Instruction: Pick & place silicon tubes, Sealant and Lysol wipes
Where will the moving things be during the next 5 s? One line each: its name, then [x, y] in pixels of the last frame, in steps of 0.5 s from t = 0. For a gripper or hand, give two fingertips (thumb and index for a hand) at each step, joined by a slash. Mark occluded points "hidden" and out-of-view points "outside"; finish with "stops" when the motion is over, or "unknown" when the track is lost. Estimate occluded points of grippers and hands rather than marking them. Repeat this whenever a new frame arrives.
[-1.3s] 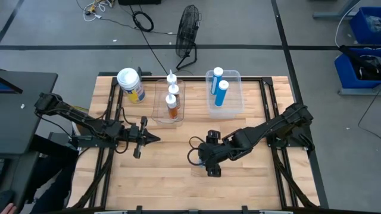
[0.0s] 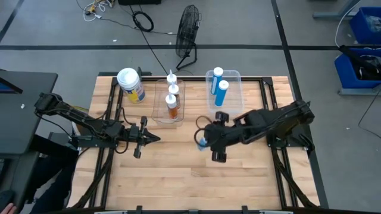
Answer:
blue silicone tube with white cap: [206, 140] [213, 111] [216, 96] [219, 96] [220, 100] stops
human hand: [2, 212]/[12, 204] [1, 209]/[9, 202] [0, 205]/[4, 198] [0, 201]/[3, 195] [0, 198]/[4, 193] [0, 199]/[6, 195] stops
robot's right gripper: [206, 144]/[208, 134] [215, 113]/[219, 104] [216, 88]/[224, 82] [219, 90]/[227, 85] [213, 99]/[219, 93] [212, 99]/[219, 93] [213, 101]/[222, 93] [214, 99]/[224, 90] [213, 90]/[220, 83] [187, 110]/[187, 110] [191, 136]/[191, 136]

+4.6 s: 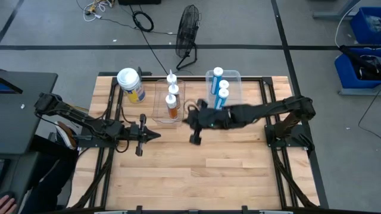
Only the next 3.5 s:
robot's left gripper: [161, 136]/[161, 136] [162, 132]/[162, 132] [158, 127]/[158, 127] [146, 126]/[146, 126] [144, 129]/[144, 129] [147, 130]/[147, 130] stops
robot's right gripper: [184, 118]/[184, 118] [200, 133]/[200, 133] [225, 128]/[225, 128] [233, 125]/[233, 125] [238, 126]/[238, 126] [239, 128]/[239, 128] [239, 125]/[239, 124] [239, 125]/[239, 124]

